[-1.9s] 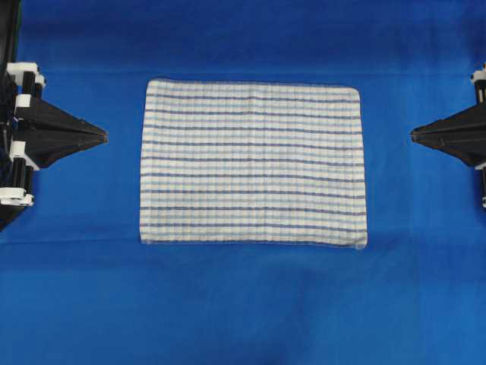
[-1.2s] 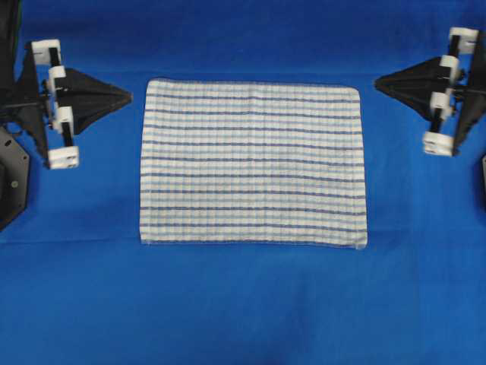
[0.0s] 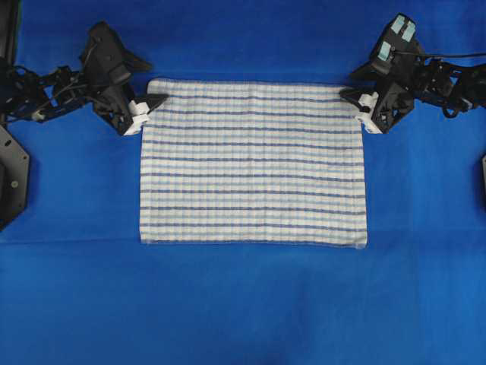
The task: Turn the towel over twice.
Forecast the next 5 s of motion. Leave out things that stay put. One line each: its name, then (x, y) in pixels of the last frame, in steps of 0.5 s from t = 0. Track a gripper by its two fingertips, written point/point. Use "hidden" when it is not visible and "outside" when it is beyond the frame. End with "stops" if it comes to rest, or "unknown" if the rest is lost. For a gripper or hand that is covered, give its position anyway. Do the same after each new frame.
blue-striped white towel: (252, 163) (253, 159) (253, 131) (252, 68) (252, 26) (252, 27) (255, 95) (254, 132) (253, 150) stops
robot's left gripper: (152, 62)/(171, 97) (159, 83)/(161, 86) (163, 45)/(165, 49) outside outside outside (155, 95)/(156, 99) (158, 190)/(158, 194) (162, 216)/(162, 220) (160, 212)/(157, 226) (166, 199)/(157, 240)
robot's right gripper: (343, 105)/(361, 74) (347, 95)/(354, 83) (349, 57)/(357, 45) outside outside outside (370, 100)/(373, 82) (361, 192)/(361, 175) (356, 215)/(356, 199) (353, 218)/(353, 203) (347, 234)/(347, 189)

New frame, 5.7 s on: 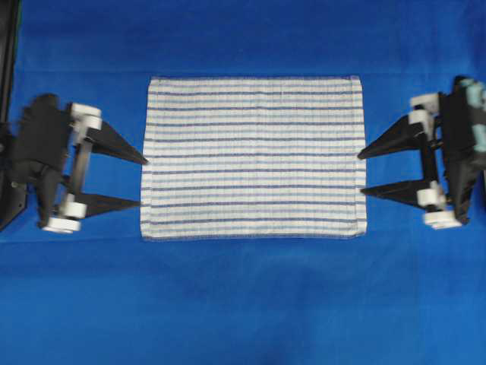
blue-striped white towel: (254, 158) (254, 158) (254, 158) (254, 158) (254, 157) (253, 151) (251, 117) (253, 61) (253, 29) (255, 43) (257, 95)
robot's left gripper: (151, 160)/(144, 208) (127, 134)/(122, 183) (139, 78)/(148, 121) (156, 62)/(170, 99) (166, 63)/(179, 92) (170, 78)/(171, 81) (167, 33)/(169, 36) outside outside outside (168, 113)/(168, 118)
robot's right gripper: (365, 202)/(362, 147) (369, 178)/(369, 124) (358, 113)/(375, 71) (352, 100)/(372, 66) (346, 97)/(365, 66) (350, 86)/(358, 74) (351, 50)/(360, 37) outside outside outside (363, 118)/(367, 98)

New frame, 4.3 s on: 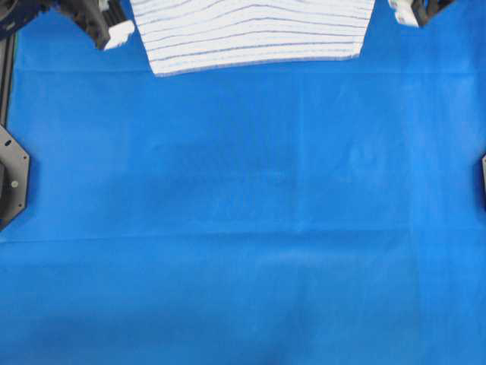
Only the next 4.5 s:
blue-striped white towel: (253, 21) (258, 74) (256, 126) (255, 134) (255, 141) (254, 148) (254, 155) stops
robot's left gripper: outside (167, 60)/(168, 65) (171, 166)/(171, 170) (174, 205)/(173, 209) (177, 210)/(176, 214) (186, 194)/(176, 232) (190, 177)/(179, 219) (150, 120)/(146, 168) (86, 109)/(86, 155) (81, 118)/(81, 162)
robot's right gripper: outside (365, 69)/(372, 49) (355, 166)/(358, 147) (352, 213)/(353, 195) (354, 219)/(355, 201) (356, 232)/(357, 185) (361, 208)/(362, 157) (409, 151)/(415, 93) (437, 143)/(446, 91) (430, 147)/(440, 101)

